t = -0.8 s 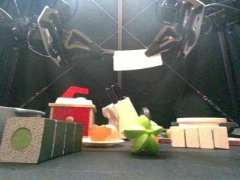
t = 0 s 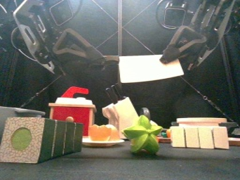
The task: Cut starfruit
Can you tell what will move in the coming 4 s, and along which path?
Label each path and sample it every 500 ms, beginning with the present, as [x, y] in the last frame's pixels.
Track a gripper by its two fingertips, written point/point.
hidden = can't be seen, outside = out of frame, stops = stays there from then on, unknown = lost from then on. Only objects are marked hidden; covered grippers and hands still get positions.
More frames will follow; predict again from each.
toy cleaver with pale blade and dark handle: [146, 68] [142, 83] [140, 94] [139, 99] [138, 105] [136, 111] [132, 111] [131, 115] [131, 120]
left gripper: [105, 60]/[103, 66] [98, 72]/[96, 78] [94, 80]/[91, 87] [92, 85]/[90, 92] [91, 92]/[89, 98] [91, 97]/[88, 103] [88, 98]/[86, 104] [87, 102]/[84, 109] [86, 107]/[83, 113]
right gripper: [162, 62]/[165, 59] [160, 79]/[163, 76] [159, 90]/[162, 87] [159, 95]/[162, 92] [158, 103]/[161, 99] [157, 108]/[160, 105] [154, 109]/[157, 106] [154, 113]/[157, 110] [155, 117]/[158, 113]

